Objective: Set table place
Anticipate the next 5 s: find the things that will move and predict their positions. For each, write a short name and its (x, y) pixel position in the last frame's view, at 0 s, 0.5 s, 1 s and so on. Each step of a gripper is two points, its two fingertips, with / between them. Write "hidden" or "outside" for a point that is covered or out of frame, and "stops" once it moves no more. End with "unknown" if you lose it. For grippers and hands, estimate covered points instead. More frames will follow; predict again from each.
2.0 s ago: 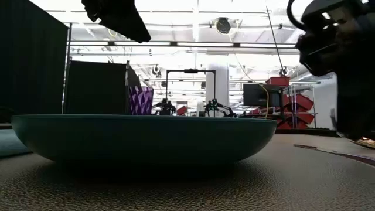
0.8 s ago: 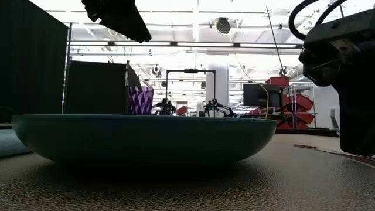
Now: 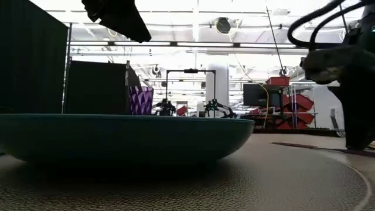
metal knife: (328, 149) (336, 147) stops
left gripper: (149, 39)/(141, 42) (149, 39)/(141, 42) (149, 40)/(140, 43) (149, 40)/(140, 43) (149, 40)/(140, 43) (149, 40)/(140, 43) (149, 40)/(140, 43) (155, 32)/(148, 34) (166, 17)/(161, 19) (178, 3)/(173, 4) outside
right gripper: (348, 149)/(359, 151) (355, 137)/(369, 140) outside outside outside outside outside outside outside (280, 73)/(287, 77) (298, 38)/(303, 41)

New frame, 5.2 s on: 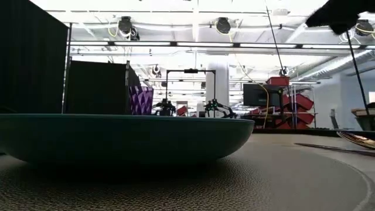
purple faceted cup: (140, 107) (140, 107) (140, 107) (140, 107) (143, 105) (161, 91) (178, 78) (196, 54) (210, 74) (218, 82) (218, 88)
left gripper: outside (186, 34)/(179, 36) (137, 45)/(130, 48) (132, 66)/(127, 67) (142, 89)/(140, 87) (157, 87)/(158, 82) (172, 85)/(177, 77) (188, 67)/(195, 58) (200, 82)/(207, 75) (209, 85)/(215, 78) (210, 89)/(216, 83)
right gripper: (305, 23)/(309, 26) (249, 22)/(253, 26) (197, 61)/(200, 65) (175, 67)/(179, 72) (182, 74)/(187, 81) (190, 79)/(194, 84) (198, 85)/(202, 88) (233, 52)/(236, 56) (263, 51)/(265, 55) (267, 51)/(270, 55) (267, 50)/(270, 55)

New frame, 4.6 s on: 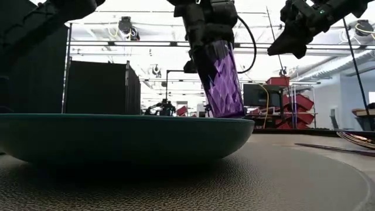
purple faceted cup: (219, 82) (217, 89) (215, 98) (214, 101) stops
left gripper: (210, 84)/(217, 78) (210, 90)/(216, 84) (211, 95)/(210, 92) (214, 90)/(207, 90) (210, 75)/(204, 75) (195, 38)/(191, 39) (162, 10)/(158, 12) (140, 14)/(136, 16) (133, 30)/(130, 33) (126, 46)/(124, 49) (111, 45)/(109, 48)
right gripper: (267, 51)/(270, 55) (267, 50)/(270, 54) (267, 49)/(270, 53) (267, 48)/(270, 52) (267, 48)/(270, 52) (275, 46)/(278, 50) outside outside outside (297, 55)/(304, 80) (297, 57)/(305, 82)

